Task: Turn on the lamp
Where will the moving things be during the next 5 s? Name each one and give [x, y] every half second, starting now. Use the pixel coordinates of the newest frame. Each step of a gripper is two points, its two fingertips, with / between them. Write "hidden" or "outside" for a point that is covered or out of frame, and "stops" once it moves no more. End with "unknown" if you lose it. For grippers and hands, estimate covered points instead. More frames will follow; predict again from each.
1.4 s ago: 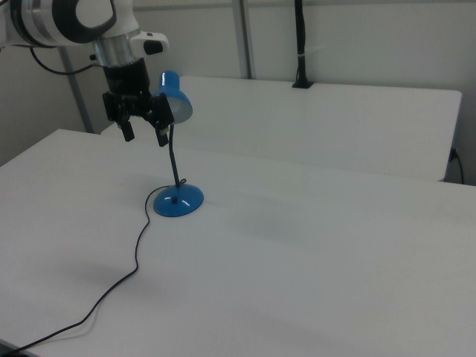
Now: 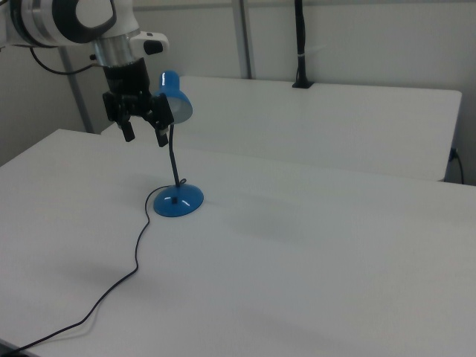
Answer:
gripper: [164, 144]/[133, 140] [154, 148]/[145, 147] [150, 148]/[150, 148] [150, 150]/[150, 150] [151, 168]/[151, 168] [161, 182]/[161, 182] [161, 190]/[161, 190] [167, 189]/[167, 189] [173, 191]/[173, 191] [174, 193]/[174, 193] [176, 196]/[175, 196]

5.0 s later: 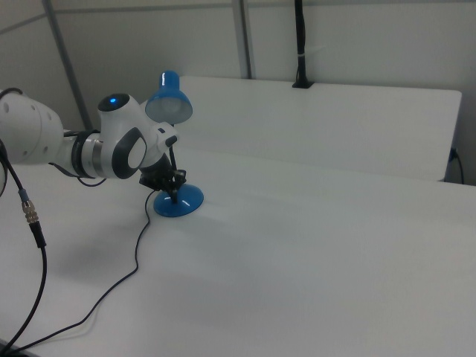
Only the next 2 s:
gripper: [176, 196]/[175, 196] [176, 196]/[176, 196] [163, 206]/[163, 206] [148, 185]/[147, 185] [160, 152]/[142, 151]

